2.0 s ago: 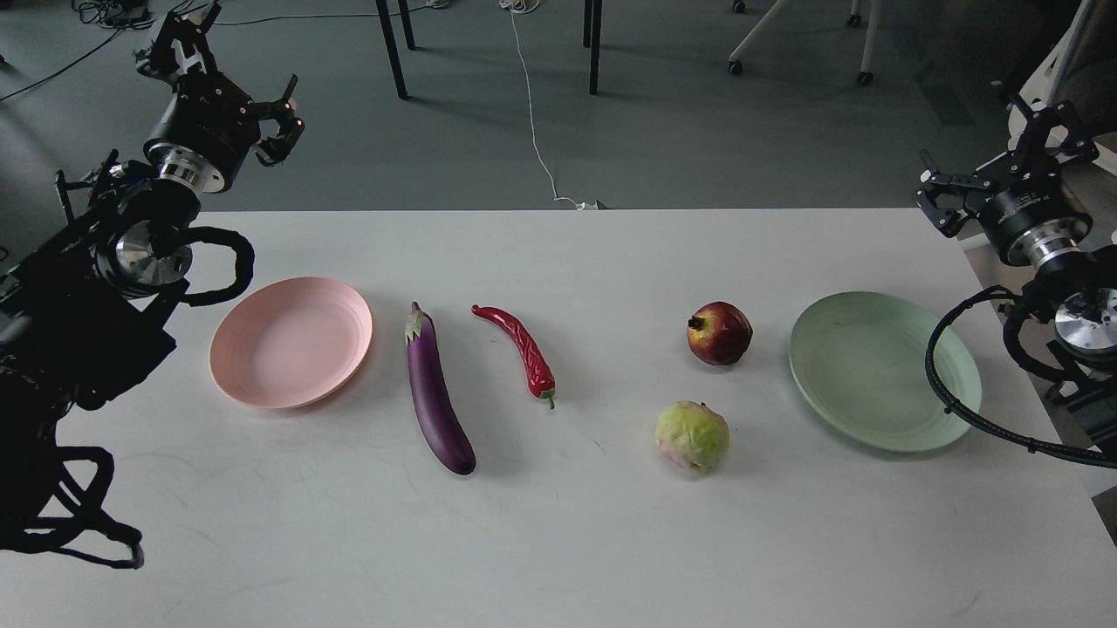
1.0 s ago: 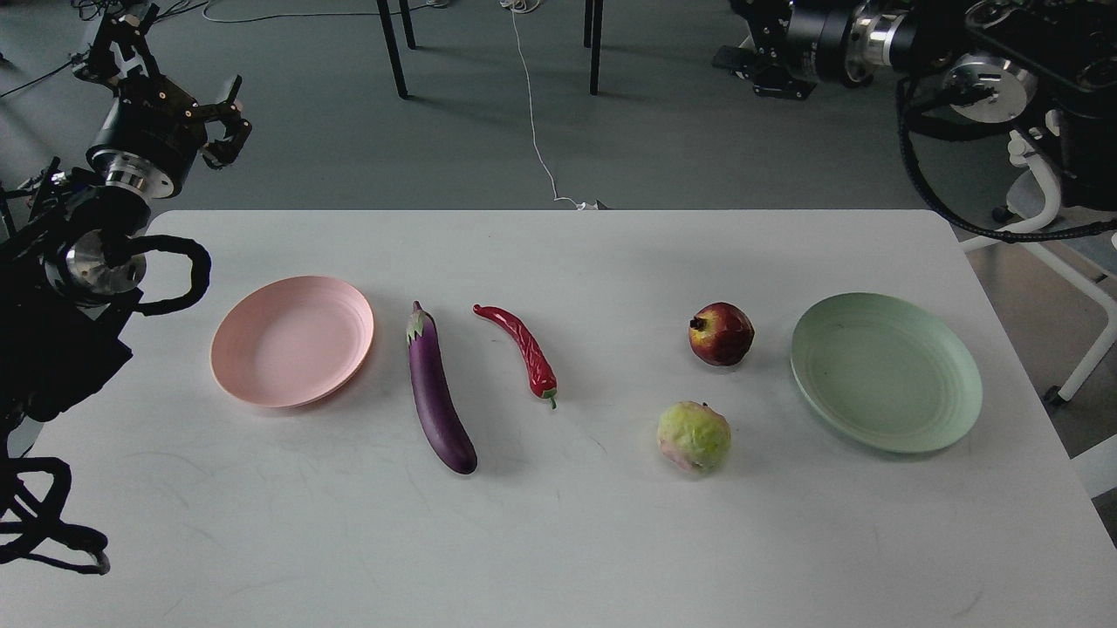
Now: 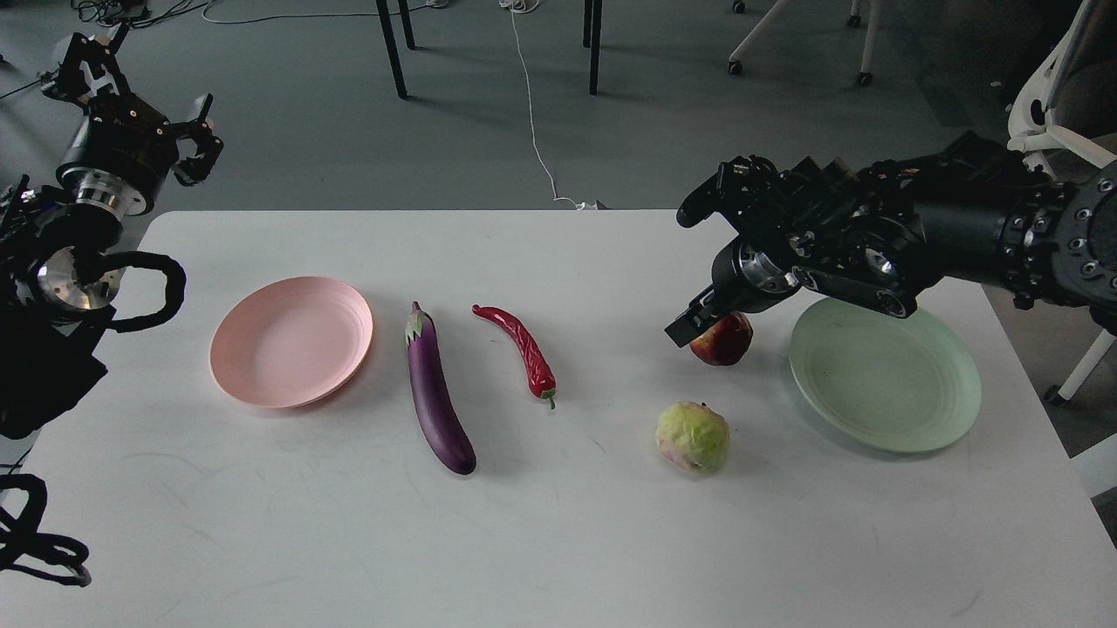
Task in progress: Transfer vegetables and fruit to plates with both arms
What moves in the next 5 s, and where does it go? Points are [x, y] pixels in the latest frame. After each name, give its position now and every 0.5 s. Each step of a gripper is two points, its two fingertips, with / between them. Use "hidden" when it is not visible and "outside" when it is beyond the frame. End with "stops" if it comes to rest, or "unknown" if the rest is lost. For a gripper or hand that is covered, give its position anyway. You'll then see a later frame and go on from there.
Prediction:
red pomegranate: [719, 333] [719, 333] [778, 290] [907, 329] hidden hidden hidden [913, 347] hidden [914, 356] [913, 351]
pale green round fruit: [693, 436] [693, 436] [693, 436] [693, 436] [693, 436] [693, 436] [703, 420] [755, 337] [843, 357] [857, 370] [847, 382]
robot's left gripper: [118, 32]/[199, 93] [120, 52]/[199, 111] [109, 50]/[189, 110] [112, 51]/[192, 110] [113, 51]/[193, 111] [111, 54]/[191, 113] [90, 59]/[171, 118] [66, 55]/[150, 115] [69, 55]/[153, 115] [66, 45]/[151, 107] [177, 8]/[236, 83]
robot's right gripper: [679, 332]/[725, 293] [703, 346]/[732, 321] [774, 293]/[800, 276] [881, 339]/[938, 312] [831, 319]/[892, 293] [684, 387]/[727, 345] [672, 459]/[697, 429] [714, 354]/[736, 331] [838, 381]/[872, 350] [836, 374]/[889, 335] [769, 87]/[825, 105]

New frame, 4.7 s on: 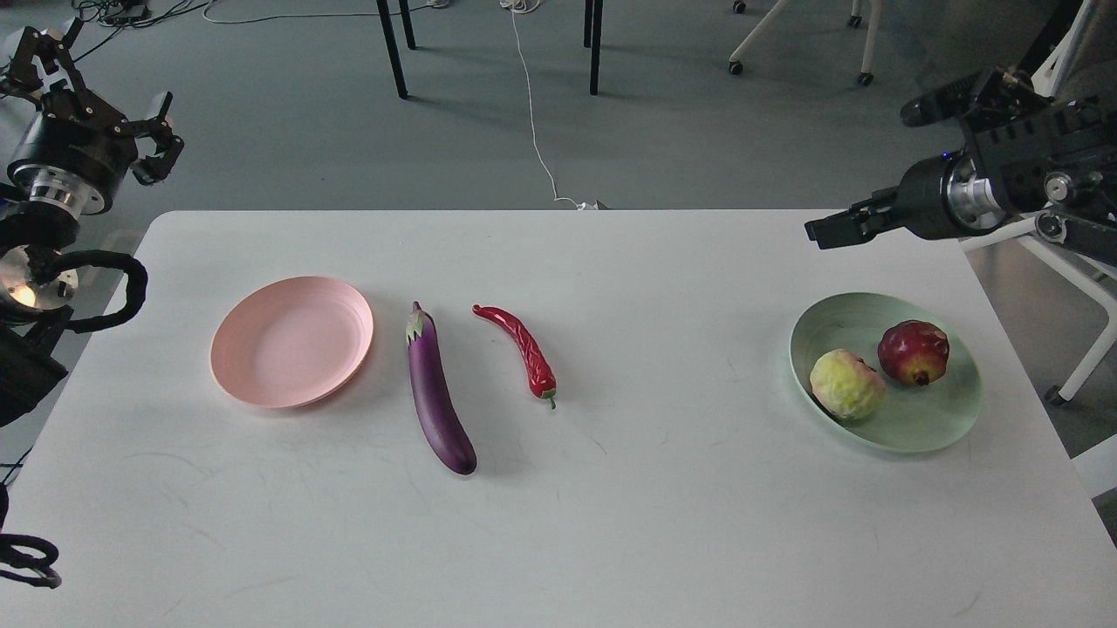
purple eggplant: [435, 391] [435, 391] [435, 391] [435, 391] [435, 391] [435, 391] [410, 355] [378, 311] [328, 308] [268, 345] [253, 352]
robot's left gripper: [72, 27]/[158, 91] outside/[300, 79] [491, 182]/[450, 204] [468, 352]/[417, 318] [450, 364]/[404, 342] [445, 374]/[397, 359] [449, 390]/[418, 380] [445, 329]/[434, 327] [302, 283]/[285, 283] [305, 324]/[254, 327] [323, 282]/[269, 286]
robot's right gripper: [812, 236]/[874, 208] [785, 28]/[819, 77] outside/[905, 37] [994, 126]/[912, 180] [1030, 128]/[942, 180] [1025, 127]/[938, 180] [1030, 127]/[942, 180] [1034, 124]/[946, 178] [1034, 112]/[946, 168] [1037, 110]/[949, 167] [1037, 96]/[947, 154]

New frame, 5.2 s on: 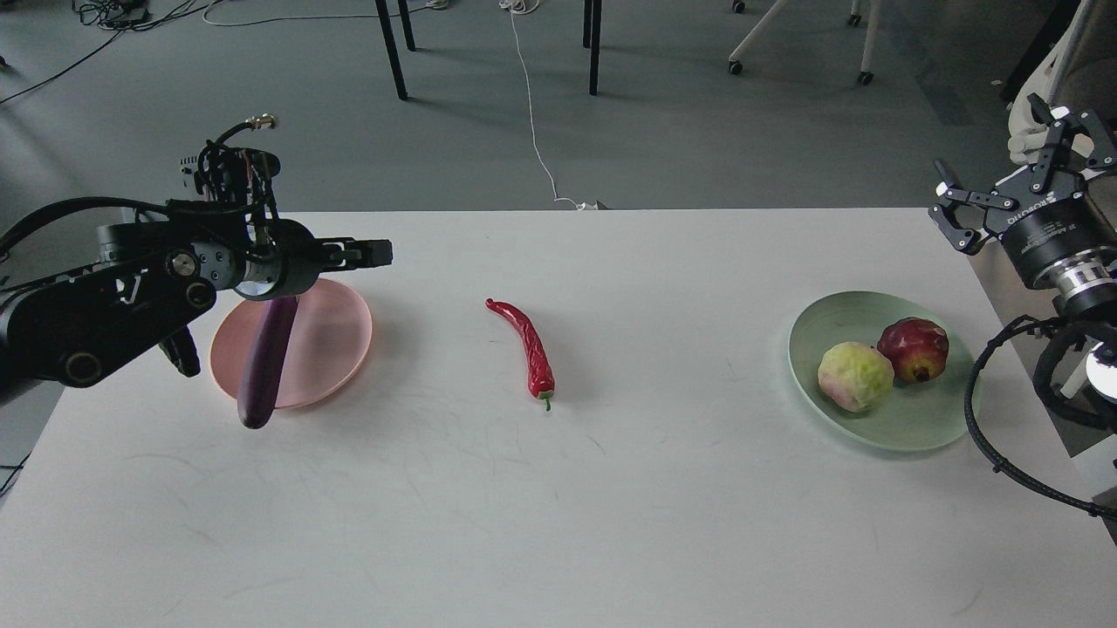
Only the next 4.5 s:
red chili pepper: [531, 351] [531, 351] [530, 351] [525, 352] [521, 347] [438, 315] [343, 317] [316, 341] stops
robot's left gripper: [398, 248]/[346, 253] [568, 314]/[518, 302] [565, 357]/[516, 338] [554, 378]/[509, 360] [536, 373]/[515, 364] [462, 331]/[443, 324] [325, 332]/[304, 326] [347, 341]/[280, 325] [453, 125]/[427, 183] [319, 11]/[370, 83]
robot's right gripper: [1037, 96]/[947, 154] [1064, 96]/[972, 155] [1065, 97]/[973, 156] [1064, 99]/[973, 158] [1059, 103]/[968, 161] [1066, 98]/[975, 157] [1052, 99]/[963, 159] [1054, 98]/[965, 159] [1067, 58]/[971, 121] [1031, 19]/[929, 76]

